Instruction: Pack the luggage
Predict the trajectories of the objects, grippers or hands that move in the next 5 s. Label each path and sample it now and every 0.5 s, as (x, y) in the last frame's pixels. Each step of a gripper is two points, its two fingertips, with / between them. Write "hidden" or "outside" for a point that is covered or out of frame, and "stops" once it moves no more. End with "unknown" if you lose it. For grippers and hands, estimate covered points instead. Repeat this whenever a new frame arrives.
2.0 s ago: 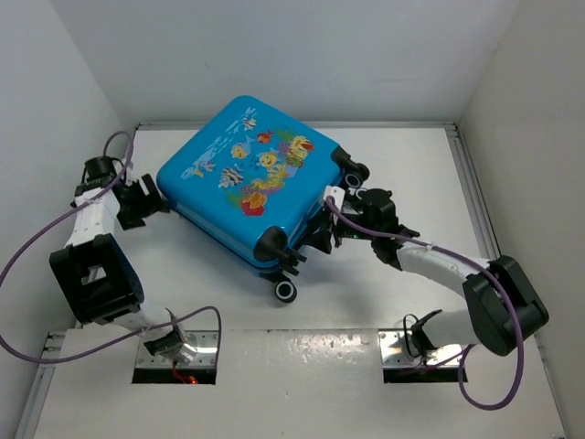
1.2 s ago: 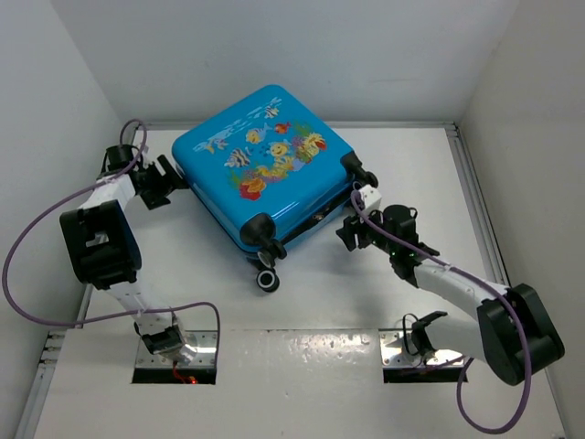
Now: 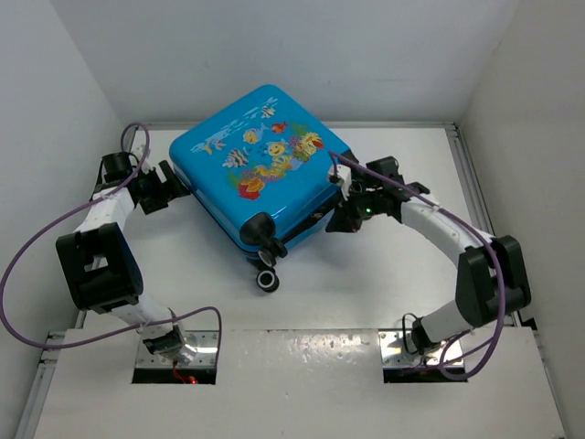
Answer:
blue suitcase with fish print: (261, 172) (261, 172) (261, 172) (261, 172) (261, 172) (261, 172) (261, 172) (261, 172) (262, 170) (266, 156) (268, 148)
robot's left gripper: (170, 203)/(190, 192) (169, 201)/(190, 191) (168, 200)/(189, 190) (168, 200)/(189, 190) (165, 198)/(188, 187) (159, 189)/(184, 182) (159, 192)/(184, 187) (188, 207)/(216, 207) (172, 249)/(197, 233) (197, 217)/(218, 201) (192, 180)/(219, 165)
robot's right gripper: (325, 229)/(325, 228) (325, 226)/(331, 217) (310, 217)/(315, 209) (321, 218)/(321, 218) (339, 241)/(344, 229) (321, 231)/(328, 225) (315, 222)/(316, 221) (322, 224)/(322, 224) (318, 223)/(318, 223) (311, 207)/(312, 207) (310, 197)/(310, 197)

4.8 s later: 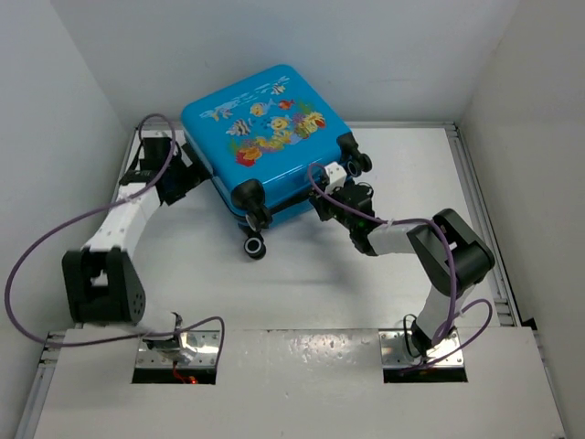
blue suitcase with fish print: (268, 148) (268, 148) (268, 148) (268, 149) (266, 148) (266, 145) (267, 140) (265, 138) stops
robot's left gripper: (188, 192)/(212, 175) (219, 190)/(247, 180) (241, 214)/(269, 202) (246, 219)/(263, 211) (223, 212)/(240, 206) (210, 202)/(228, 198) (199, 189)/(217, 187) (198, 187)/(216, 186) (189, 171)/(217, 173) (147, 102)/(177, 92) (155, 118)/(176, 106)
robot's right gripper: (310, 198)/(310, 198) (309, 196)/(309, 196) (309, 196)/(309, 196) (315, 200)/(315, 200) (344, 190)/(344, 190) (350, 189)/(350, 189) (349, 168)/(349, 168) (341, 128)/(342, 128) (339, 127)/(350, 122) (362, 123)/(363, 123) (341, 131)/(341, 131)

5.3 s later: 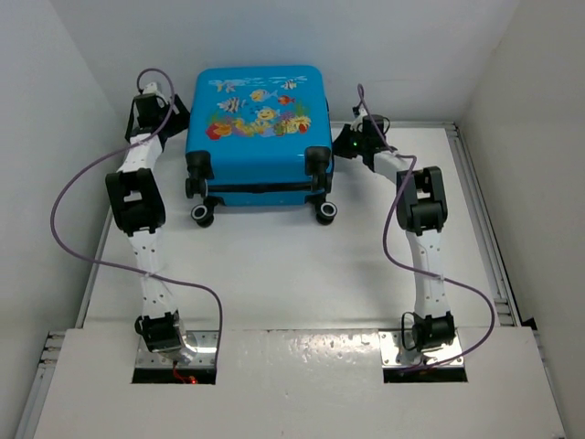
blue suitcase with fish print: (261, 138) (258, 140) (257, 147) (251, 154) (223, 153) stops
robot's left gripper: (176, 127)/(194, 118) (192, 131)/(209, 129) (200, 126)/(220, 126) (164, 119)/(187, 111) (97, 72)/(136, 66) (151, 152)/(176, 157) (188, 190)/(211, 206) (204, 205)/(228, 221) (205, 213)/(227, 225) (205, 220)/(224, 230) (207, 219)/(226, 228)
robot's right gripper: (326, 150)/(326, 150) (323, 182)/(323, 182) (306, 225)/(306, 225) (294, 230)/(294, 229) (223, 233)/(223, 231) (275, 177)/(283, 167) (304, 187)/(313, 180) (301, 177)/(313, 169) (301, 180)/(311, 176) (296, 170)/(303, 168) (295, 172)/(296, 172)

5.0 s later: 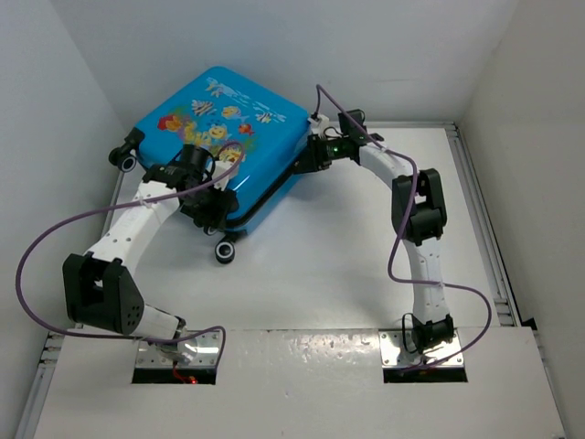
blue suitcase with fish print: (225, 150) (226, 150) (257, 156) (277, 159) (278, 145) (271, 135) stops
robot's left gripper: (207, 219)/(226, 228) (208, 220)/(226, 229) (208, 221)/(225, 232) (214, 220)/(227, 233) (194, 186)/(209, 197) (186, 188)/(205, 196) (187, 198)/(201, 204) stops
robot's right gripper: (294, 172)/(296, 172) (302, 174)/(303, 174) (323, 197)/(323, 197) (341, 213)/(341, 213) (380, 208)/(380, 208) (326, 198)/(336, 197) (302, 188)/(311, 188) (302, 192)/(313, 190) (302, 194)/(311, 189) (304, 185)/(304, 185) (306, 185)/(306, 185)

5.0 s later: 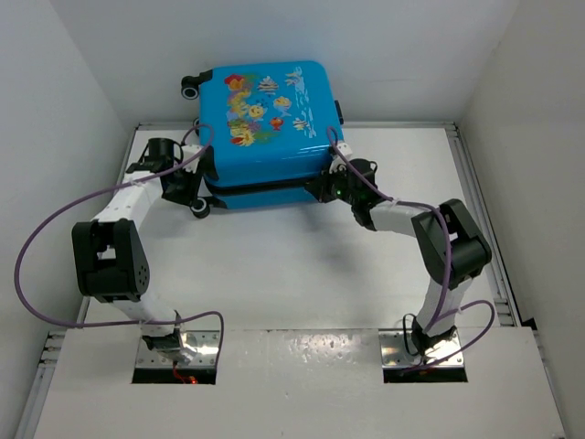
blue suitcase with fish print: (271, 135) (271, 135) (271, 133) (283, 138) (283, 138) (283, 138) (283, 138) (282, 135) stops
robot's left gripper: (186, 200)/(198, 204) (185, 202)/(197, 205) (176, 198)/(178, 199) (167, 190)/(193, 193) (209, 165)/(221, 191) (223, 170)/(228, 183) (217, 168)/(224, 181) (215, 171)/(222, 183) (209, 174)/(219, 184) (207, 172)/(218, 183) (202, 169)/(218, 180)
robot's right gripper: (307, 186)/(307, 186) (325, 184)/(325, 183) (347, 177)/(347, 177) (365, 167)/(365, 167) (364, 166)/(364, 166) (364, 166)/(364, 166) (363, 164)/(363, 164) (358, 141)/(358, 141) (351, 118)/(351, 118) (347, 108)/(349, 107) (366, 130)/(375, 132)

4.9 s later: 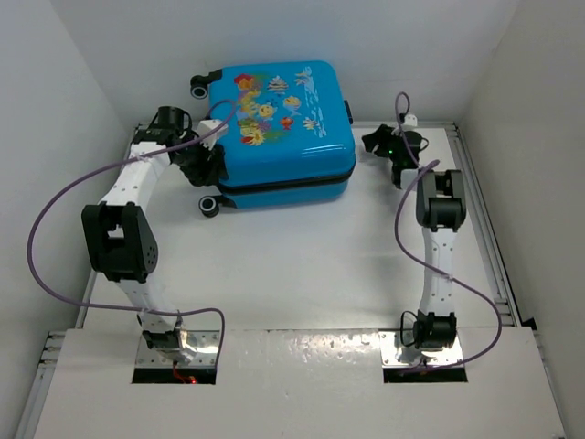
blue suitcase with fish print: (279, 134) (279, 134) (279, 134) (279, 134) (279, 134) (271, 143) (255, 155) (237, 162) (237, 162) (237, 161) (238, 157)
robot's left gripper: (203, 169)/(218, 180) (199, 167)/(218, 178) (197, 167)/(217, 178) (197, 167)/(217, 178) (197, 168)/(217, 179) (172, 143)/(204, 151) (143, 95)/(181, 109) (232, 188)/(248, 220) (258, 236)/(267, 257) (264, 229)/(276, 247) (277, 218)/(286, 230)
robot's right gripper: (363, 137)/(375, 139) (361, 115)/(367, 117) (354, 138)/(360, 143) (350, 128)/(354, 135) (345, 136)/(347, 139) (347, 153)/(348, 154) (298, 212)/(301, 213) (323, 187)/(338, 182) (327, 223)/(334, 221) (312, 214)/(321, 210) (315, 211)/(324, 207)

